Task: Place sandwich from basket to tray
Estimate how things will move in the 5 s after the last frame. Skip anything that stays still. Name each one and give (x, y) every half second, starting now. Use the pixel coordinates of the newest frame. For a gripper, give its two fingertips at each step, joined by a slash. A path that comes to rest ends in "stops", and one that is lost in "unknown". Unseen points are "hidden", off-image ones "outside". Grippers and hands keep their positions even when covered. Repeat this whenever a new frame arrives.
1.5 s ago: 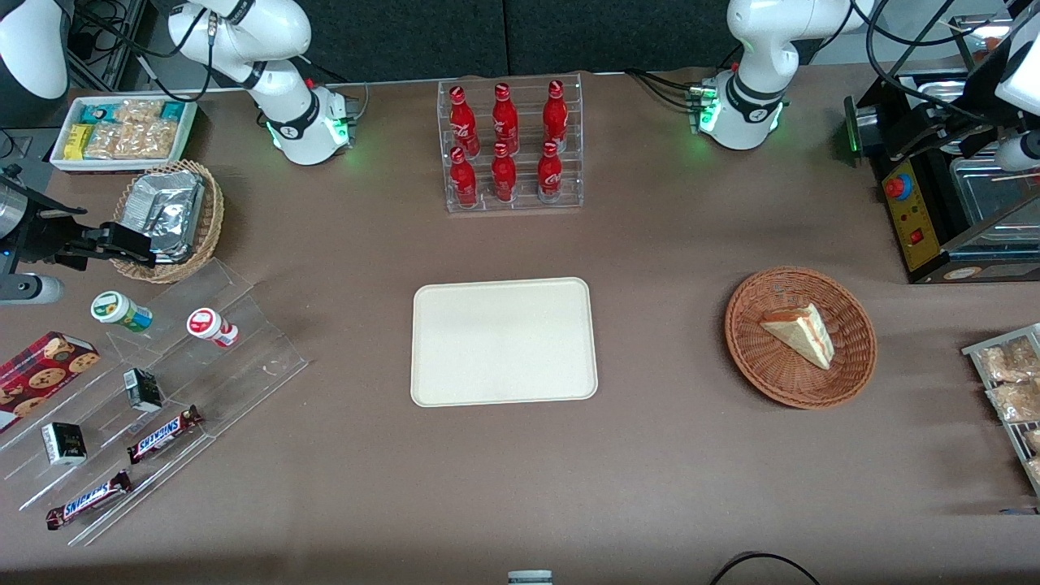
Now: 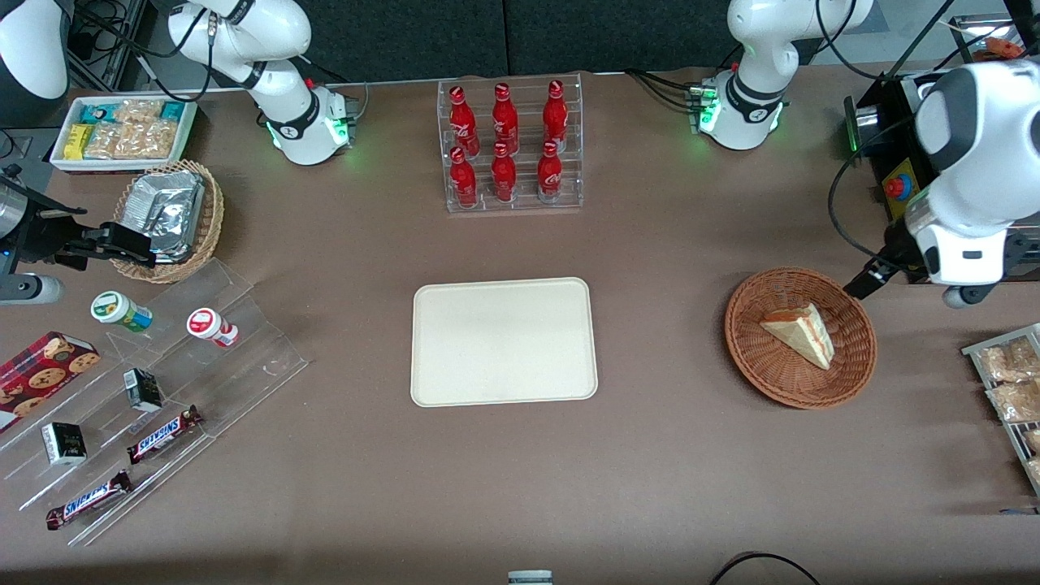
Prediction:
triangular sandwich: (801, 333) (801, 333) (801, 333) (801, 333) (801, 333) (802, 324) (771, 322) (685, 338) (599, 353) (563, 355) (547, 351)
right gripper: (848, 291)/(866, 297) (833, 307)/(850, 307) (818, 324)/(833, 316) (803, 340)/(817, 325) (801, 337)/(816, 325) (798, 324)/(816, 317) (764, 320)/(784, 317) (676, 338)/(698, 335) (588, 356)/(612, 354) (552, 358)/(576, 356) (537, 353)/(560, 351)

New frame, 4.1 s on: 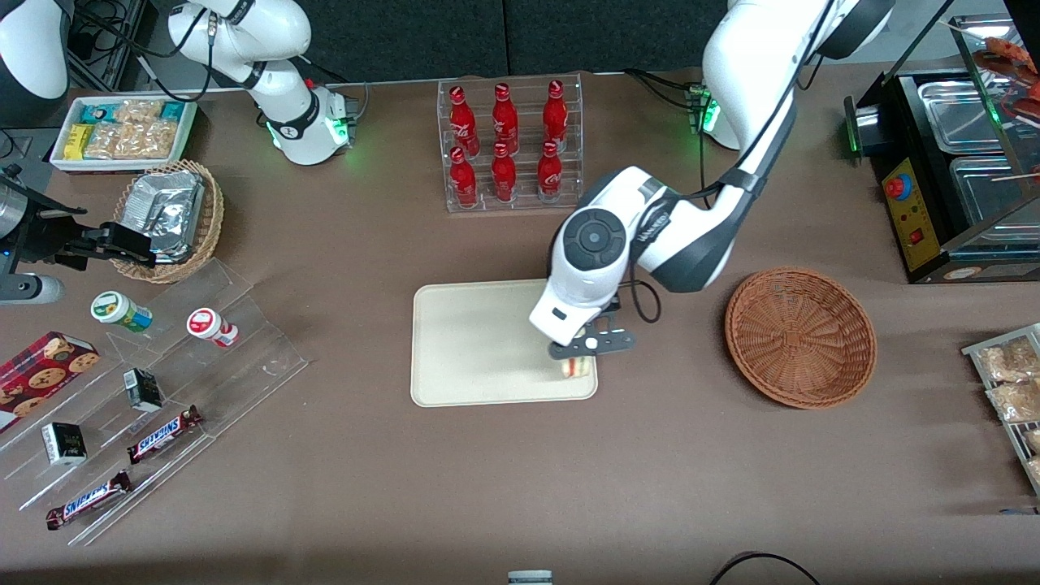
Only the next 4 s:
triangular sandwich: (574, 357) (558, 353) (542, 349) (530, 346) stops
right gripper: (562, 361)/(587, 359) (547, 356)/(571, 355) (532, 352)/(555, 350) (520, 347)/(543, 345) (518, 342)/(545, 339) (576, 308)/(601, 311) (673, 258)/(690, 269) (772, 209)/(786, 224) (876, 162)/(892, 173)

